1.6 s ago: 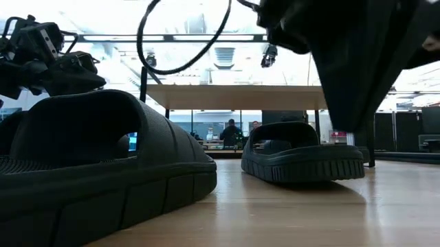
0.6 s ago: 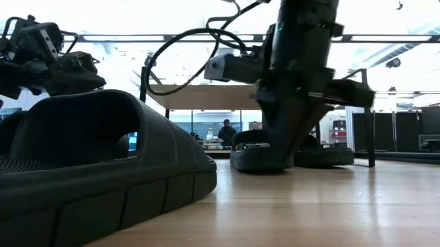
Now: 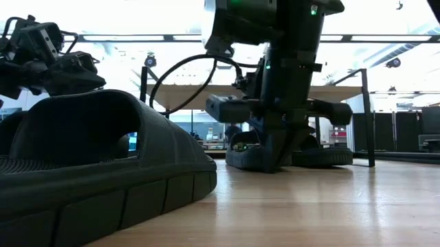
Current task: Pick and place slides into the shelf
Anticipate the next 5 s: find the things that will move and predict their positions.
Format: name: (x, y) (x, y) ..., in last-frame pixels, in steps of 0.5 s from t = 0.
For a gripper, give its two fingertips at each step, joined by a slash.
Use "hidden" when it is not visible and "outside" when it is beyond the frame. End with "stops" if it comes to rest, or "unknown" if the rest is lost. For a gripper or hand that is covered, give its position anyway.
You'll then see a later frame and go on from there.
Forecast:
robot's left gripper: (101, 91)/(101, 91) (101, 91)/(101, 91) (101, 92)/(101, 92) (101, 91)/(101, 91) (103, 85)/(103, 85) (114, 75)/(114, 75) (117, 62)/(117, 62) (120, 51)/(120, 51) stops
robot's right gripper: (268, 170)/(269, 170) (265, 133)/(265, 133) (276, 47)/(276, 47) (240, 31)/(240, 31) (240, 57)/(240, 57) (225, 105)/(225, 105) (228, 129)/(228, 129) (227, 135)/(227, 135) (219, 154)/(219, 154) (235, 151)/(235, 151) (237, 149)/(238, 149)

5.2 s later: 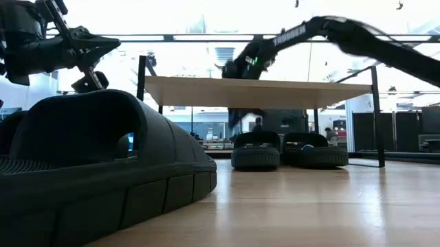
robot's left gripper: (120, 51)/(120, 51) (120, 50)/(120, 50) (119, 49)/(119, 49) (112, 80)/(112, 80) (139, 105)/(139, 105) (167, 114)/(167, 114) (167, 123)/(167, 123) (172, 127)/(172, 127) (162, 124)/(162, 124) (115, 37)/(115, 37) (84, 23)/(84, 23)
robot's right gripper: (228, 126)/(228, 126) (250, 31)/(250, 31) (269, 30)/(269, 30) (228, 105)/(228, 105) (216, 99)/(216, 99) (210, 87)/(211, 87) (201, 109)/(201, 109) (211, 115)/(211, 115) (213, 114)/(213, 114) (245, 135)/(245, 135) (212, 148)/(212, 148)

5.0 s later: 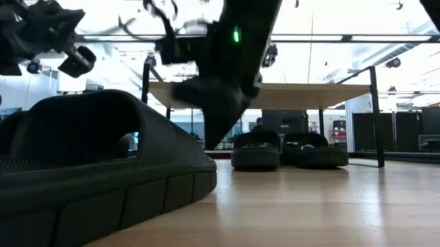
robot's left gripper: (84, 23)/(84, 23) (85, 29)/(85, 29) (86, 31)/(86, 31) (91, 32)/(91, 32) outside outside outside outside (78, 40)/(78, 40) (119, 108)/(119, 108) (121, 140)/(121, 140)
robot's right gripper: (212, 148)/(212, 148) (222, 159)/(222, 159) (252, 158)/(252, 158) (245, 57)/(245, 57) (248, 24)/(248, 24) outside (180, 0)/outside (117, 16)/(131, 10) (178, 34)/(198, 40) (224, 33)/(229, 34) (237, 32)/(238, 32)

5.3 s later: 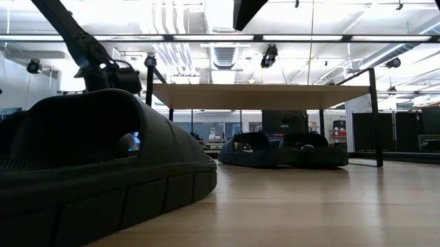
black slide sandal: (96, 169) (103, 168) (109, 166) (115, 163) (121, 157) (122, 156) (129, 144) (131, 141) (131, 141) (131, 141) (163, 148)
robot's left gripper: (116, 156)/(116, 156) (123, 152)/(123, 152) (110, 157)/(110, 157) (117, 139)/(117, 139) (100, 130)/(100, 130) (114, 146)/(114, 146) (107, 141)/(107, 141) (96, 137)/(96, 137) (96, 138)/(96, 138) (94, 139)/(94, 139) (93, 142)/(93, 142)
robot's right gripper: (238, 30)/(239, 31) (238, 33)/(239, 33) (239, 26)/(240, 26) (240, 7)/(240, 7) outside outside outside outside outside outside outside

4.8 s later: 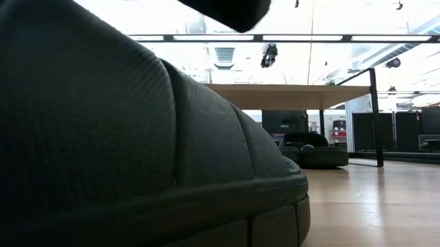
black slide sandal: (131, 141) (212, 158) (293, 175) (309, 178) (309, 178) (309, 178) (309, 178) (312, 179) (314, 179) stops
robot's left gripper: (93, 141)/(93, 141) (92, 142)/(92, 142) (93, 140)/(93, 140) (94, 140)/(94, 140) (102, 108)/(102, 108) (96, 111)/(96, 111) (98, 105)/(98, 105) (103, 128)/(103, 128) (100, 142)/(100, 142) (104, 114)/(104, 114) (100, 66)/(100, 66)
robot's right gripper: outside outside/(35, 150) (306, 109)/(317, 108) (249, 23)/(270, 34) (182, 3)/(203, 16) (160, 18)/(179, 25) (132, 44)/(148, 39) (100, 61)/(112, 52) (108, 68)/(119, 58) (118, 110)/(120, 93) (97, 129)/(102, 111)

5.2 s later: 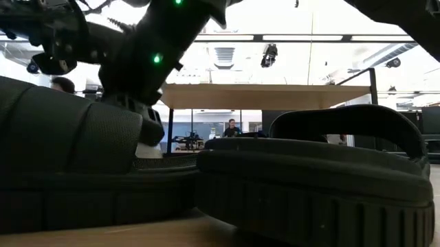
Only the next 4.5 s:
beige slide sandal: (126, 148) (111, 147) (110, 145) (80, 101) (122, 64) (172, 112) (187, 150) (194, 151) stops
robot's left gripper: (95, 53)/(95, 53) (91, 45)/(91, 45) (92, 47)/(92, 47) (92, 48)/(92, 48) (92, 51)/(92, 51) (92, 51)/(92, 51) (92, 51)/(92, 51) (92, 51)/(92, 51) (89, 68)/(89, 68) (79, 83)/(79, 83)
robot's right gripper: (97, 148)/(99, 127) (106, 138)/(110, 120) (112, 138)/(115, 130) (107, 123)/(107, 123) (145, 68)/(145, 68) (183, 122)/(183, 122) (201, 138)/(201, 138) (200, 133)/(202, 121) (178, 90)/(187, 94) (120, 127)/(120, 127)

